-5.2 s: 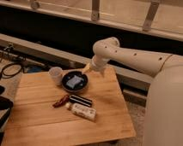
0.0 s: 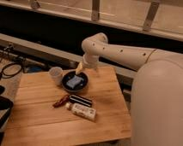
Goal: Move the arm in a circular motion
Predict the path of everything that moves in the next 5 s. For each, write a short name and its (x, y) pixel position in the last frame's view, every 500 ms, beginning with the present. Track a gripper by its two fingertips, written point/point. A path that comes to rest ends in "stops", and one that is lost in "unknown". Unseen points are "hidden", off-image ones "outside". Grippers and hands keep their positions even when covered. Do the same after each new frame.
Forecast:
robot's right gripper: (77, 74)/(95, 72) (72, 82)/(90, 79) (77, 82)/(95, 78) (80, 80)/(98, 76) (82, 78)/(99, 74) (83, 76)/(100, 72) (83, 75)/(100, 70) (76, 72)/(93, 67) (72, 74)/(89, 68) (71, 80)/(88, 72) (71, 80)/(88, 73)

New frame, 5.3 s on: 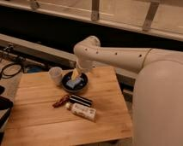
robot's right gripper: (73, 80)/(90, 73) (76, 80)/(93, 74) (90, 81)/(110, 78) (94, 79)/(113, 76) (94, 78)/(113, 74) (91, 76)/(109, 72) (86, 74)/(104, 69) (84, 73)/(102, 67) (79, 74)/(96, 67) (78, 75)/(95, 67) (77, 80)/(94, 71)

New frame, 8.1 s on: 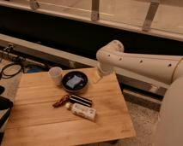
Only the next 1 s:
robot's right gripper: (94, 82)/(109, 72) (93, 81)/(107, 71) (94, 79)/(108, 69)

